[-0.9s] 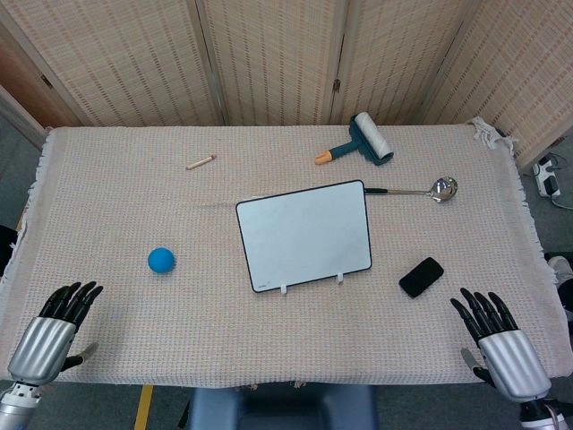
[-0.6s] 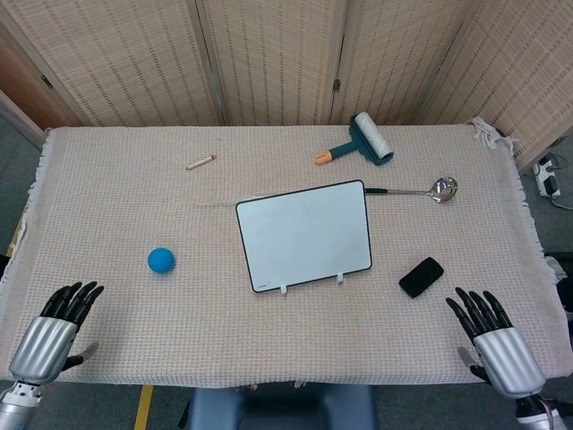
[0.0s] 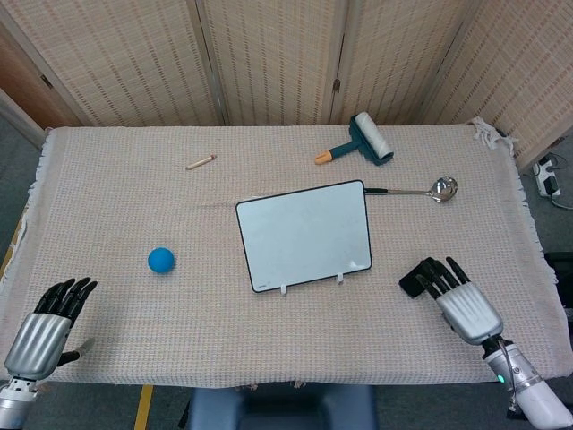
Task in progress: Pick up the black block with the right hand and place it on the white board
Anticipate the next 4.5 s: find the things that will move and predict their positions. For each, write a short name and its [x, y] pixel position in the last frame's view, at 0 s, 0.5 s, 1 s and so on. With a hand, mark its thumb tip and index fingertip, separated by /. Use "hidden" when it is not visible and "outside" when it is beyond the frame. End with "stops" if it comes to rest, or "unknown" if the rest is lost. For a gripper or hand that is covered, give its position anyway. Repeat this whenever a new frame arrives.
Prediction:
black block: [421, 277] [421, 277] [421, 277] [416, 275] [389, 271] [343, 251] [329, 235] stops
left robot hand: [94, 339]/[97, 282] [95, 339]/[98, 281] [93, 337]/[96, 280] [94, 337]/[96, 280] [96, 339]/[99, 282] [90, 340]/[91, 281] [86, 340]/[85, 280] [83, 338]/[80, 278] [84, 338]/[82, 278] [88, 340]/[88, 281]
right robot hand: [439, 309]/[417, 276] [427, 291]/[415, 264] [421, 288]/[408, 266] [418, 287]/[403, 261] [394, 283]/[377, 256] [347, 264]/[331, 239] [329, 249]/[315, 226] [322, 249]/[305, 215] [338, 266]/[318, 226] [435, 310]/[425, 262]

